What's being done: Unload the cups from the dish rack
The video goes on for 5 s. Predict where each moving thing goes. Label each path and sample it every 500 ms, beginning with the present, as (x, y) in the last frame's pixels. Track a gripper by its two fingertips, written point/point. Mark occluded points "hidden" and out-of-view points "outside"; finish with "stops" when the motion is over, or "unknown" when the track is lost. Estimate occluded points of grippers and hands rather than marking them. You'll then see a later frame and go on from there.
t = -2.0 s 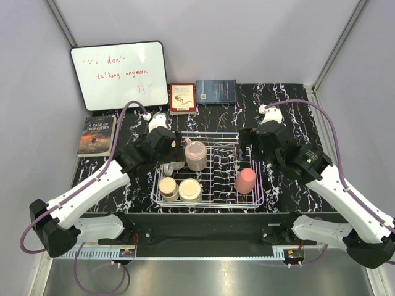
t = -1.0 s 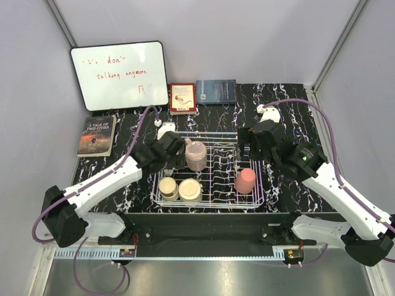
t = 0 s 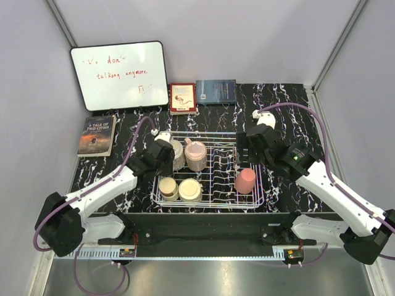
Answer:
white floral mug with orange interior: (175, 155) (175, 155) (173, 153) (171, 149) (183, 131) (200, 128) (209, 131) (211, 132) (214, 132) (216, 138) (232, 143)
robot's left gripper: (166, 167)/(171, 167) (168, 166)/(172, 166) (163, 159)/(167, 159) (162, 157)/(166, 157) (175, 140)/(179, 140) (193, 138)/(194, 137) (201, 141)/(201, 140) (204, 143)/(204, 143) (206, 142)/(206, 142) (207, 150)/(209, 148) (200, 145)/(207, 141)
robot's right gripper: (238, 153)/(262, 152) (239, 155)/(263, 153) (239, 155)/(262, 153) (238, 155)/(262, 153) (232, 143)/(254, 144) (230, 134)/(245, 137) (217, 134)/(229, 137) (211, 135)/(215, 136) (212, 134)/(214, 134) (212, 137)/(215, 137) (225, 142)/(228, 142)

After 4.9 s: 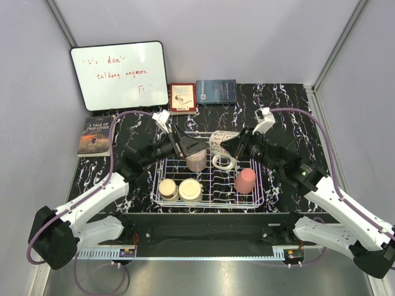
white floral mug with orange interior: (225, 147) (265, 122) (287, 116) (293, 112) (298, 117) (300, 121) (300, 120) (302, 118) stops
robot's left gripper: (203, 147)/(208, 143) (185, 144)/(195, 138) (171, 153)/(186, 145) (166, 165)/(182, 157) (165, 169)/(181, 162) (165, 171)/(181, 164) (165, 171)/(181, 164) (163, 170)/(180, 163) (165, 153)/(184, 150) (172, 138)/(190, 136) (183, 142)/(198, 137)
robot's right gripper: (222, 143)/(224, 143) (254, 121)/(256, 122) (283, 105)/(285, 107) (293, 96)/(295, 97) (292, 107)/(294, 108) (296, 112)/(298, 113) (293, 106)/(301, 113) (293, 72)/(307, 88) (258, 112)/(276, 123) (262, 132)/(280, 139) (262, 140)/(281, 147)

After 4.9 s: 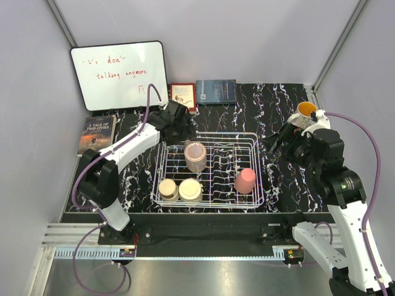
iridescent pale pink mug: (196, 155) (195, 162) (189, 164) (184, 160) (190, 151) (199, 143) (208, 145) (211, 144) (215, 145) (221, 145) (225, 144)
robot's left gripper: (179, 142)/(195, 136) (194, 147)/(197, 146) (186, 150)/(189, 149) (185, 146)/(188, 145) (191, 132)/(194, 132) (195, 126)/(197, 124) (203, 125)/(202, 124) (207, 126)/(207, 125) (211, 125)/(211, 124) (219, 128)/(218, 127) (222, 125)/(221, 124)
robot's right gripper: (263, 140)/(281, 147) (262, 143)/(280, 150) (261, 145)/(279, 152) (261, 146)/(279, 153) (259, 142)/(277, 150) (252, 137)/(267, 145) (239, 139)/(248, 144) (232, 139)/(234, 142) (231, 143)/(233, 145) (225, 147)/(226, 149) (225, 147)/(225, 147)

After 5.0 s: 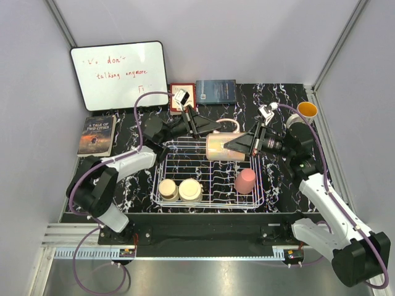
iridescent pale pink mug: (225, 144) (253, 146) (281, 148) (305, 149) (305, 136) stops
robot's left gripper: (222, 125)/(221, 124) (224, 125)/(220, 118) (192, 134)/(196, 124) (180, 154)/(190, 145) (175, 159)/(184, 151) (172, 162)/(182, 153) (171, 165)/(181, 156) (171, 166)/(181, 156) (170, 166)/(181, 157) (169, 172)/(181, 165) (167, 172)/(185, 169)
robot's right gripper: (225, 147)/(225, 147) (227, 154)/(228, 155) (274, 128)/(277, 129) (299, 140)/(301, 142) (300, 125)/(301, 127) (301, 129)/(303, 131) (301, 131)/(302, 133) (300, 131)/(301, 133) (307, 111)/(313, 119) (262, 118)/(277, 127) (252, 159)/(275, 164)

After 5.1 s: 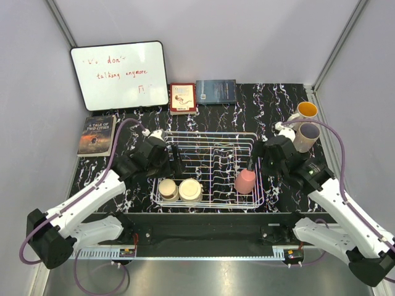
coral plastic cup: (245, 181) (245, 181) (245, 181) (244, 181) (244, 181) (236, 147) (221, 131) (214, 134) (210, 137) (208, 140) (207, 141)
robot's left gripper: (166, 171)/(185, 168) (169, 173)/(188, 170) (170, 174)/(188, 170) (170, 174)/(189, 171) (171, 174)/(189, 171) (175, 163)/(193, 159) (186, 146)/(194, 139) (199, 132)/(203, 129) (216, 135)/(218, 134) (213, 140)/(216, 138) (211, 141)/(212, 141)
robot's right gripper: (249, 163)/(271, 166) (241, 177)/(263, 177) (235, 176)/(256, 176) (238, 178)/(252, 178) (238, 178)/(254, 178) (235, 144)/(251, 145) (226, 125)/(231, 132) (220, 127)/(221, 134) (214, 132)/(215, 138) stops

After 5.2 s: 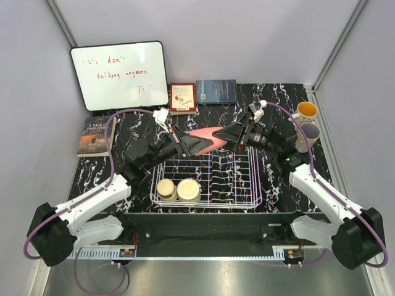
coral plastic cup: (207, 141) (188, 132) (163, 120) (141, 132) (131, 142) (133, 149) stops
robot's left gripper: (212, 141)/(212, 141) (207, 140)/(208, 140) (169, 119)/(171, 118) (145, 139)/(147, 138) (139, 140)/(140, 140) (141, 149)/(143, 149) (136, 151)/(146, 147) (123, 132)/(145, 123) (150, 163)/(173, 159) (160, 183)/(182, 178) (160, 187)/(182, 178)
robot's right gripper: (213, 135)/(214, 141) (216, 140)/(221, 144) (236, 132)/(254, 138) (251, 147)/(273, 153) (256, 147)/(278, 154) (252, 150)/(274, 156) (249, 151)/(271, 156) (251, 149)/(273, 155) (244, 150)/(265, 156) (242, 152)/(262, 159) (240, 154)/(261, 160)

